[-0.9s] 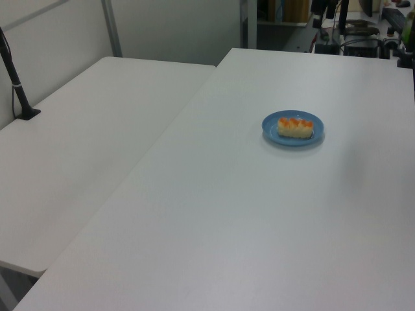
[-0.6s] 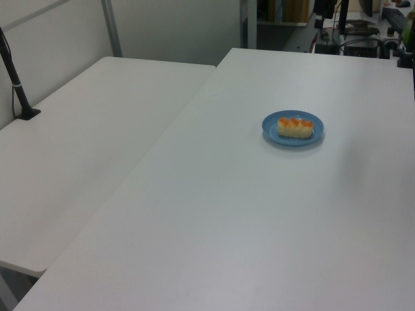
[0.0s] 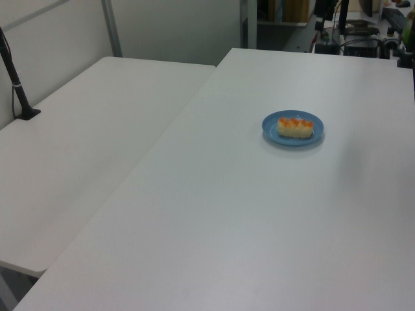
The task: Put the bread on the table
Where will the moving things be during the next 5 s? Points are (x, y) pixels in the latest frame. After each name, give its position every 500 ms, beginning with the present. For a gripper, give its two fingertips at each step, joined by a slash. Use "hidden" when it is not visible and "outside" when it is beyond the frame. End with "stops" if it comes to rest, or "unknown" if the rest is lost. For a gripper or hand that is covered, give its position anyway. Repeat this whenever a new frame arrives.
golden-topped bread loaf: (295, 128) (295, 128) (295, 128) (295, 128) (295, 128) (292, 126) (291, 107) (301, 87) (308, 93) (309, 99) (309, 99)
black robot gripper: (319, 29)/(329, 20) (315, 55)/(325, 45) (308, 89)/(317, 77) (303, 109)/(312, 96) (297, 124)/(305, 111) (293, 129)/(298, 119) (292, 111)/(296, 103) (302, 91)/(305, 84) (309, 96)/(312, 89) (310, 102)/(314, 94) (308, 82)/(318, 72)

